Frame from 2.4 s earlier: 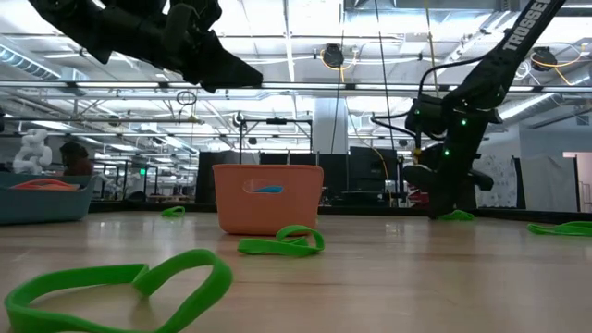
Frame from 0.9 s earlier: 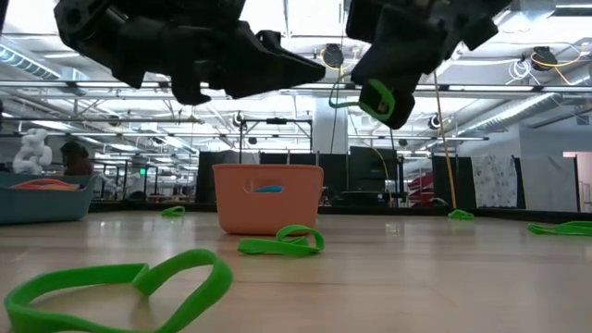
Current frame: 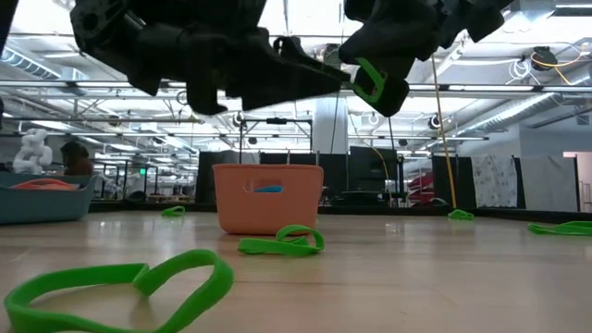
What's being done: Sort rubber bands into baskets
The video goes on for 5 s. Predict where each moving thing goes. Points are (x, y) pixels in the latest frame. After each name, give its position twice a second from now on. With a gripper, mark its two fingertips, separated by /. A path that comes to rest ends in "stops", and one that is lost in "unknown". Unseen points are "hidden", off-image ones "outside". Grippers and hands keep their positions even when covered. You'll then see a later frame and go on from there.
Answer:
green rubber band: (364, 81) (366, 83) (336, 99) (221, 84) (76, 48) hidden hidden hidden hidden hidden hidden
robot's left gripper: (349, 77)/(339, 84) (353, 76)/(345, 83) (347, 87)/(347, 88) (269, 70)/(269, 70) outside outside outside outside (111, 86)/(97, 83) (187, 74)/(182, 76) (200, 43)/(195, 41)
robot's right gripper: (344, 56)/(344, 56) (345, 58)/(345, 58) (347, 59)/(345, 65) (365, 97)/(359, 118) (370, 96)/(360, 118) (371, 98)/(359, 117) (371, 98)/(358, 117) (368, 102)/(356, 121) (385, 150)/(385, 156) (423, 180)/(430, 180) (461, 205)/(471, 202)

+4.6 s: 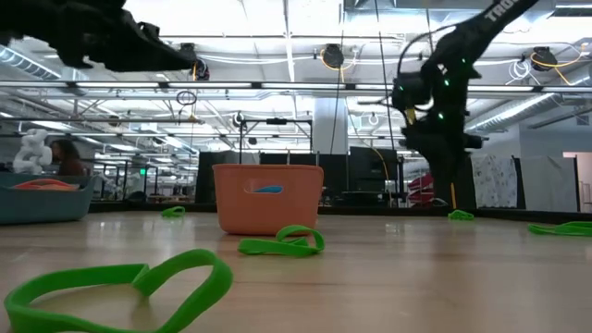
green rubber band: (461, 215) (461, 215) (461, 215) (445, 210) (425, 189) (392, 113) (358, 54) (332, 45) (318, 51) (319, 56) (308, 52)
green rubber band: (461, 216) (461, 216) (461, 216) (455, 215) (448, 214) stops
robot's left gripper: (194, 65)/(190, 66) (200, 42)/(194, 40) (200, 41)/(194, 40) (199, 40)/(192, 38) (199, 43)/(191, 42) (227, 64)/(223, 63) (262, 62)/(259, 58) (314, 55)/(309, 37) (325, 54)/(321, 37) (324, 56)/(323, 49) (323, 57)/(323, 57)
robot's right gripper: (434, 186)/(442, 185) (462, 209)/(472, 207) (461, 217)/(470, 216) (464, 216)/(464, 216) (429, 192)/(429, 192) (393, 116)/(393, 116) (364, 49)/(364, 49) (339, 37)/(339, 37) (323, 45)/(323, 46) (326, 50)/(326, 50) (328, 47)/(326, 53)

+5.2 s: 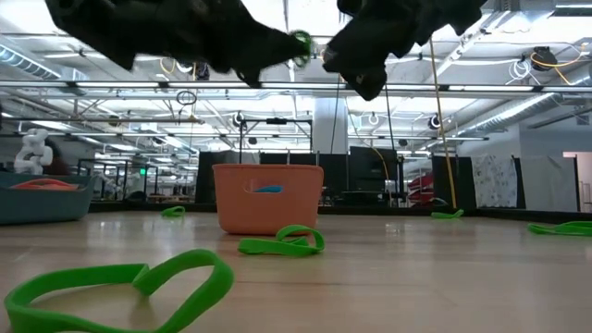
green rubber band: (281, 241) (281, 241) (281, 241) (281, 241) (281, 241) (281, 241) (281, 241) (282, 242) (287, 246) (295, 232) (289, 183)
robot's left gripper: (309, 49)/(309, 49) outside outside outside outside outside (181, 110)/(163, 100) (304, 203)/(291, 210) (293, 258)/(281, 271) (306, 248)/(301, 256) (272, 163)/(271, 164)
robot's right gripper: (330, 46)/(325, 63) (354, 51)/(342, 76) (363, 51)/(347, 74) (362, 57)/(344, 75) (354, 58)/(338, 76) (372, 40)/(354, 67) (388, 38)/(373, 64) (405, 64)/(393, 87) (414, 58)/(400, 80) stops

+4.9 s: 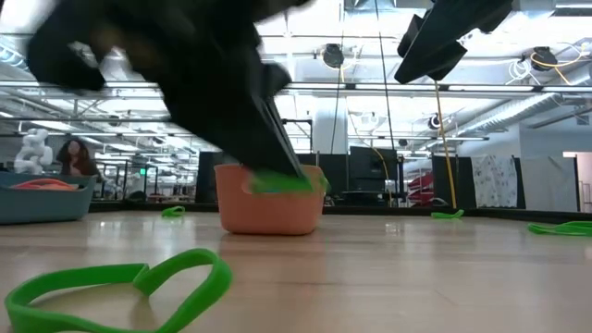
robot's left gripper: (298, 194)/(298, 194) (20, 40)/(19, 39) outside outside outside outside (157, 98)/(155, 105) (190, 152)/(189, 155) (188, 174)/(189, 178) (173, 201)/(175, 206) (172, 215)/(174, 218)
robot's right gripper: (415, 57)/(401, 80) (414, 56)/(400, 79) (413, 55)/(400, 78) (410, 51)/(397, 75) (410, 51)/(397, 75) (411, 52)/(397, 75) (398, 72)/(387, 87) (394, 96)/(379, 103) (380, 110)/(369, 113) (376, 115)/(366, 120) (376, 115)/(366, 120)

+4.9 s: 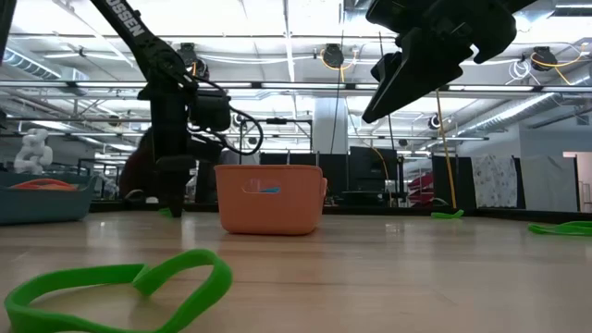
green rubber band: (170, 212) (168, 212) (99, 163) (30, 114) hidden hidden hidden hidden hidden hidden hidden
robot's left gripper: (173, 215)/(174, 218) (167, 217)/(167, 217) (156, 184)/(156, 184) (73, 122)/(73, 122) outside outside outside outside outside (66, 136)/(43, 125) (184, 114)/(174, 118)
robot's right gripper: (376, 115)/(366, 120) (377, 116)/(367, 121) (377, 116)/(367, 121) (369, 112)/(359, 116) (364, 113)/(355, 116) (360, 111)/(353, 116) (363, 108)/(355, 115) (363, 108)/(356, 115) (363, 109)/(356, 115) (415, 145)/(406, 152) (543, 179)/(533, 180)

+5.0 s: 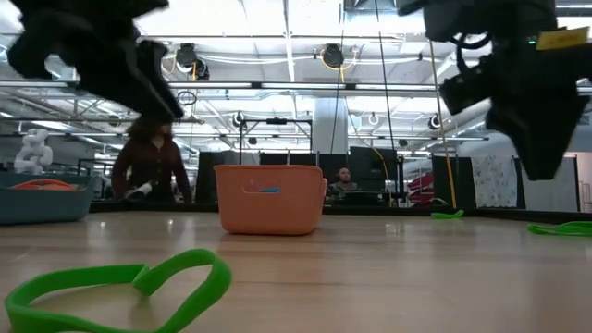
green rubber band: (561, 229) (561, 229) (561, 229) (550, 215) (491, 142) (432, 69) (379, 27) (342, 30) (330, 34) (319, 38) (312, 40)
green rubber band: (575, 228) (575, 228) (575, 228) (573, 229) (561, 230) (549, 231) (542, 232) stops
robot's left gripper: (184, 114)/(174, 118) (235, 46)/(224, 40) (245, 40)/(236, 34) (242, 37)/(231, 28) (239, 34)/(225, 23) (270, 22)/(259, 9) (335, 28)/(334, 10) (347, 32)/(347, 14) (348, 30)/(348, 28) (347, 34)/(347, 33) (262, 14)/(261, 14)
robot's right gripper: (543, 179)/(533, 180) (553, 208)/(541, 204) (555, 242)/(542, 237) (538, 234)/(537, 233) (502, 172)/(502, 172) (441, 103)/(441, 103) outside (328, 7)/(328, 7) (329, 15)/(329, 15) (331, 16)/(330, 23) outside/(352, 21)

